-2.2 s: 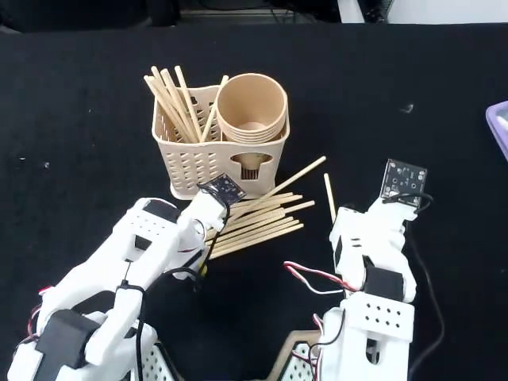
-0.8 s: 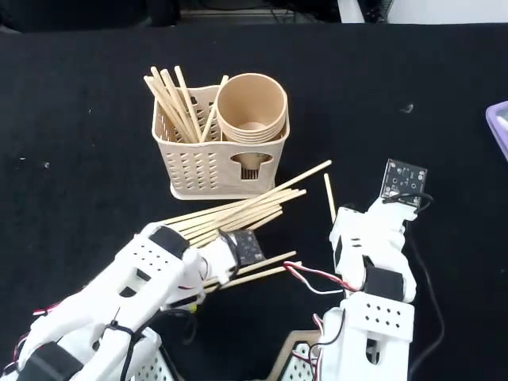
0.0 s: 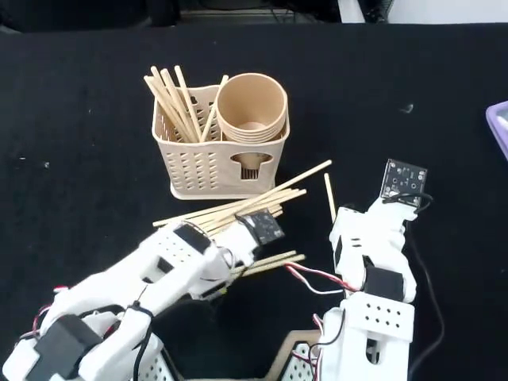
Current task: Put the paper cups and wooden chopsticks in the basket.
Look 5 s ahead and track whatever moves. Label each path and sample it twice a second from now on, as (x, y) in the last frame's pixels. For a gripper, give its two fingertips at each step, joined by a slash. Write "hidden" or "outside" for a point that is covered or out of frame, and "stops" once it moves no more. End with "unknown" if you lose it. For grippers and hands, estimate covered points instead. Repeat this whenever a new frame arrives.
wooden chopstick: (234, 277) (222, 270) (227, 275) (232, 280) (234, 278) (226, 261) (221, 264) (205, 212) (189, 154) (189, 136) (189, 118)
wooden chopstick: (225, 274) (220, 268) (219, 259) (218, 250) (217, 246) (221, 252) (218, 262) (202, 211) (187, 153) (187, 135) (187, 116)
left gripper: (210, 271)/(222, 291) (202, 273)/(206, 283) (208, 263)/(218, 284) (214, 253)/(230, 284) (217, 252)/(234, 284) (215, 255)/(223, 268) (209, 264)/(215, 272) (191, 219)/(199, 225) (174, 165)/(185, 170) (173, 136)/(190, 141) (172, 108)/(195, 112)
right gripper: (367, 250)/(379, 252) (377, 252)/(388, 255) (378, 252)/(389, 255) (379, 252)/(390, 256) (379, 252)/(391, 256) (379, 252)/(391, 256) (379, 252)/(391, 256) (385, 252)/(396, 257) stops

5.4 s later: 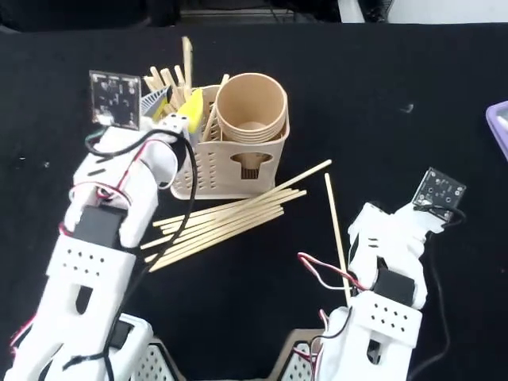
wooden chopstick: (189, 103) (198, 120) (204, 130) stops
wooden chopstick: (187, 102) (176, 120) (169, 131) stops
wooden chopstick: (216, 240) (216, 240) (216, 240) (216, 240) (211, 243) (205, 246) (218, 261) (231, 276) (227, 267) (224, 276) (226, 275)
wooden chopstick: (214, 235) (214, 235) (214, 235) (214, 235) (210, 237) (205, 240) (213, 257) (221, 273) (214, 259) (205, 265) (206, 267)
left gripper: (171, 85)/(199, 89) (165, 183)/(188, 189) (164, 245)/(185, 255) (170, 252)/(192, 268) (165, 260)/(181, 275) (159, 268)/(168, 280) (172, 274)/(182, 290) (185, 281)/(196, 299) (190, 276)/(199, 291) (182, 285)/(190, 300) (193, 276)/(204, 293)

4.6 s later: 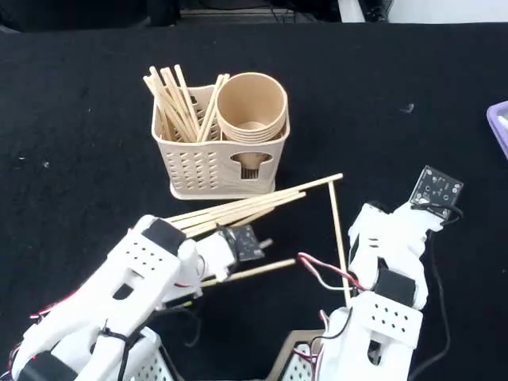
wooden chopstick: (224, 279) (227, 274) (229, 268) (224, 268) (218, 267) (212, 266) (211, 215) (211, 208) (213, 230) (213, 252) (212, 259)
wooden chopstick: (204, 268) (206, 267) (208, 267) (208, 265) (208, 264) (209, 263) (208, 213) (208, 205) (209, 224) (209, 241) (207, 243)
left gripper: (179, 287)/(188, 303) (196, 273)/(208, 291) (213, 258)/(229, 278) (210, 260)/(222, 276) (206, 262)/(216, 274) (203, 264)/(210, 272) (195, 227)/(202, 234) (192, 222)/(200, 230) (193, 240)/(203, 249) (189, 254)/(202, 269) (186, 253)/(202, 274)

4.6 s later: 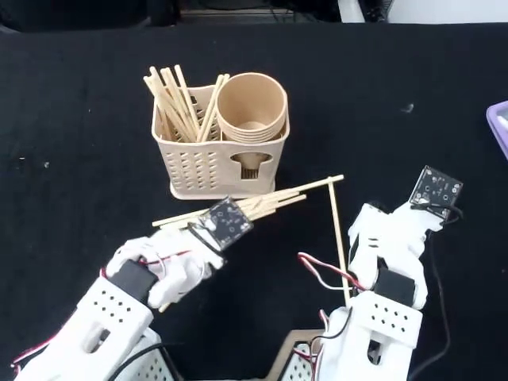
wooden chopstick: (211, 257) (212, 260) (217, 262) (221, 262) (222, 262) (220, 260) (219, 258) (218, 257) (218, 256) (218, 258) (222, 270)
wooden chopstick: (208, 242) (207, 244) (206, 244) (206, 244) (207, 246) (209, 249) (211, 252) (211, 252) (211, 252) (211, 254) (213, 264)
left gripper: (183, 254)/(199, 274) (186, 253)/(203, 274) (194, 250)/(212, 271) (207, 252)/(228, 274) (213, 253)/(232, 274) (211, 251)/(227, 268) (210, 249)/(222, 263) (211, 247)/(224, 262) (212, 246)/(226, 261) (213, 248)/(227, 263) (216, 265)/(225, 276)

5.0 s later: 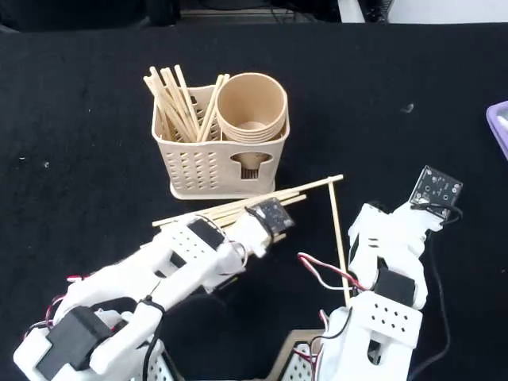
wooden chopstick: (222, 270) (220, 267) (220, 267) (220, 264) (213, 228) (197, 175) (168, 85) (184, 67) (207, 106) (215, 125) (215, 125)
wooden chopstick: (213, 264) (211, 264) (211, 264) (211, 261) (204, 225) (187, 173) (163, 85) (180, 66) (202, 107) (210, 129) (210, 129)
left gripper: (216, 265)/(225, 276) (214, 252)/(231, 272) (215, 252)/(232, 271) (214, 259)/(222, 268) (200, 231)/(208, 239) (181, 179)/(192, 181) (158, 73)/(176, 74) (176, 63)/(194, 63) (168, 93)/(191, 95) (134, 169)/(158, 171) (136, 228)/(159, 233)
right gripper: (386, 251)/(397, 256) (386, 251)/(397, 256) (386, 251)/(397, 256) (386, 251)/(397, 256) (386, 251)/(397, 256) (386, 251)/(397, 256) (386, 251)/(397, 256) (386, 251)/(397, 256) (386, 251)/(397, 256) (388, 247)/(399, 252) (391, 244)/(403, 247)

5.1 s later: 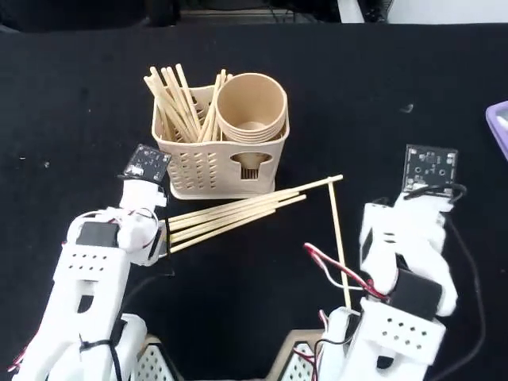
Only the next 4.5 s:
beige plastic basket: (221, 143) (221, 143) (221, 143) (221, 143) (221, 143) (226, 147) (231, 153) (237, 158) stops
stack of paper cups: (252, 117) (252, 117) (252, 117) (252, 117) (252, 117) (256, 118) (261, 119) (267, 120) stops
bundle of wooden chopsticks: (183, 121) (183, 121) (183, 121) (183, 121) (183, 121) (187, 128) (193, 137) (199, 146) stops
wooden chopstick: (204, 130) (204, 130) (204, 130) (204, 130) (204, 130) (209, 134) (215, 138) (221, 142) stops
wooden chopstick: (169, 131) (169, 131) (169, 131) (169, 131) (169, 131) (176, 137) (184, 144) (192, 151) stops
wooden chopstick: (215, 125) (215, 125) (215, 125) (215, 125) (215, 125) (219, 129) (224, 134) (229, 139) stops
wooden chopstick: (210, 129) (210, 129) (210, 129) (210, 129) (210, 129) (214, 132) (220, 137) (225, 141) stops
wooden chopstick: (275, 195) (275, 195) (274, 195) (273, 196) (272, 197) (273, 201) (274, 204) stops
wooden chopstick: (207, 237) (207, 237) (207, 237) (208, 238) (208, 239) (213, 246) (220, 255) (227, 264) stops
wooden chopstick: (210, 225) (210, 225) (210, 226) (210, 228) (210, 230) (212, 239) (215, 250) (217, 260) stops
wooden chopstick: (238, 219) (238, 219) (238, 219) (238, 220) (238, 221) (240, 225) (243, 231) (246, 237) stops
wooden chopstick: (230, 211) (230, 211) (230, 212) (230, 214) (230, 216) (232, 221) (234, 227) (236, 233) stops
wooden chopstick: (222, 207) (222, 207) (222, 208) (223, 211) (224, 214) (227, 219) (230, 225) (234, 230) stops
left gripper: (143, 234)/(166, 240) (130, 216)/(155, 216) (132, 215)/(159, 215) (139, 218)/(164, 219) (146, 221)/(170, 222) (155, 226)/(179, 231) (165, 231)/(190, 241) (175, 237)/(201, 251) (164, 227)/(192, 238) (157, 221)/(187, 230)
right gripper: (392, 244)/(404, 246) (361, 253)/(373, 254) stops

